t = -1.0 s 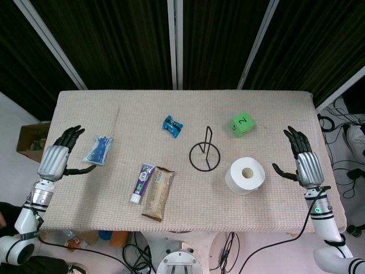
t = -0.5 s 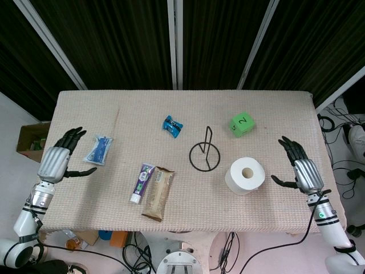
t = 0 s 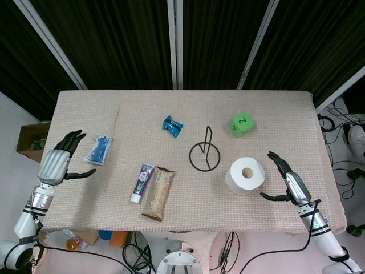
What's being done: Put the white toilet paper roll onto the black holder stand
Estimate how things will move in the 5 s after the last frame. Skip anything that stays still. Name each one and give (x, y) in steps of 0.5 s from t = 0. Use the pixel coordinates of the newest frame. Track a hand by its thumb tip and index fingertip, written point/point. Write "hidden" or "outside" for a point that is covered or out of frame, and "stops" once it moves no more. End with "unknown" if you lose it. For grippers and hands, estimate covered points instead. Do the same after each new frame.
white toilet paper roll: (245, 176) (245, 176) (243, 175) (244, 174) (250, 157) (247, 129) (216, 122) (213, 122) (216, 120) (216, 124) (213, 137)
left robot hand: (96, 170)/(86, 134) (93, 170)/(83, 134) (92, 170)/(81, 134) (91, 170)/(81, 135) (90, 171)/(79, 135) stops
right robot hand: (260, 193)/(268, 154) (248, 191)/(255, 153) (242, 190)/(248, 152) (243, 188)/(247, 153) (249, 175)/(258, 135) (246, 152)/(261, 103) (213, 140)/(222, 95) (209, 139)/(218, 95) (213, 137)/(222, 93) (213, 139)/(222, 97) (211, 145)/(220, 104)

